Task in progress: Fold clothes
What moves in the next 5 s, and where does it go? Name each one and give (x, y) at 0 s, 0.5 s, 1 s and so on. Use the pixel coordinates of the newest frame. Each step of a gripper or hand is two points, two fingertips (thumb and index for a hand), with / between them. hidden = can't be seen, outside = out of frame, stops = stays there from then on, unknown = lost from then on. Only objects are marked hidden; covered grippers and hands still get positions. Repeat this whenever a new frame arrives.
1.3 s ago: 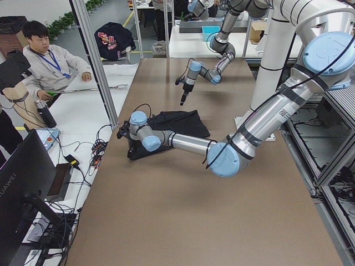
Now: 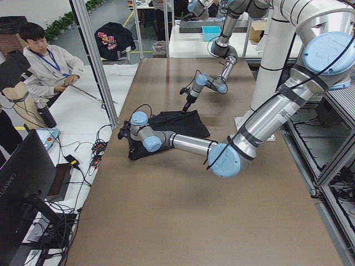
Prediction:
black garment: (168, 134) (171, 132) (173, 131) (176, 129) stops
right gripper: (182, 112)/(184, 113) (187, 112)/(189, 113) (192, 112)/(194, 113) (198, 112)/(199, 113) (196, 110)/(198, 111) (194, 108)/(197, 109) (200, 112)/(204, 113) (205, 115)/(209, 116) (208, 117)/(211, 117) stops

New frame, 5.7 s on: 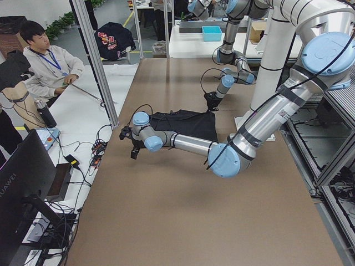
right gripper: (207, 112)/(209, 113) (205, 111)/(207, 112) (203, 110)/(205, 110) (199, 112)/(201, 112) (195, 114)/(198, 114) (191, 113)/(194, 113) (186, 112)/(189, 113) (182, 112)/(185, 112) (178, 114)/(181, 115) (175, 115)/(178, 115) (176, 109)/(178, 110)
hand on the left: (63, 88)/(65, 90) (63, 87)/(65, 89) (63, 87)/(66, 89) (64, 84)/(67, 87) (65, 82)/(68, 84) stops

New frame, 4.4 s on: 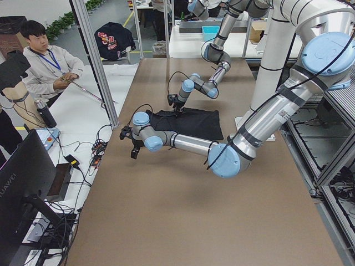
left gripper: (131, 158)/(135, 159) (133, 156)/(137, 158) (135, 155)/(139, 156) (147, 153)/(149, 153) (173, 149)/(174, 146) (196, 145)/(195, 141) (209, 144)/(208, 140) (221, 142)/(218, 138) stops
right gripper: (175, 116)/(178, 116) (176, 111)/(178, 111) (176, 106)/(178, 106) (178, 103)/(181, 103) (184, 105)/(188, 105) (188, 106)/(194, 105) (190, 106)/(197, 105) stops

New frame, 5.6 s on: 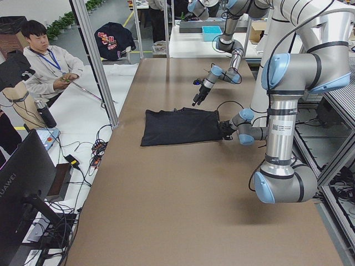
black garment: (182, 127) (182, 127) (182, 127) (182, 127) (182, 127) (182, 126) (183, 125) (182, 123) (181, 122) (177, 123) (174, 123)
left gripper: (220, 139)/(220, 137) (220, 139)/(219, 137) (220, 139)/(219, 137) (220, 139)/(219, 137) (220, 139)/(219, 137) (220, 136)/(220, 134) (221, 133)/(220, 131) (213, 120)/(212, 119) (205, 109)/(204, 107) (197, 109)/(196, 107) (168, 120)/(167, 118)
right gripper: (192, 106)/(199, 105) (196, 108)/(201, 106) (199, 109)/(204, 108) (204, 110)/(207, 109) (208, 111)/(211, 111) (209, 109)/(211, 108) (210, 106)/(211, 106) (206, 97)/(208, 97) (202, 89)/(204, 90) (197, 89)/(199, 89) (178, 99)/(180, 99)

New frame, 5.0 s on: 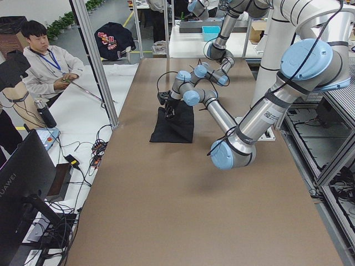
black garment: (174, 123) (172, 123) (171, 122) (169, 122) (169, 122) (168, 122) stops
left gripper: (168, 120)/(167, 118) (162, 122)/(161, 121) (155, 124)/(156, 124) (149, 126)/(150, 127) (148, 126)/(150, 127) (149, 127)/(151, 127) (152, 128)/(153, 128) (153, 135)/(156, 136) (154, 141)/(157, 141) (150, 183)/(153, 184) (145, 227)/(149, 229)
right gripper: (179, 99)/(180, 99) (175, 100)/(176, 101) (171, 102)/(172, 102) (167, 103)/(168, 104) (166, 103)/(168, 104) (163, 102)/(165, 103) (158, 101)/(160, 102) (156, 102)/(158, 102) (155, 103)/(157, 103) (163, 79)/(166, 79) (172, 54)/(175, 54)

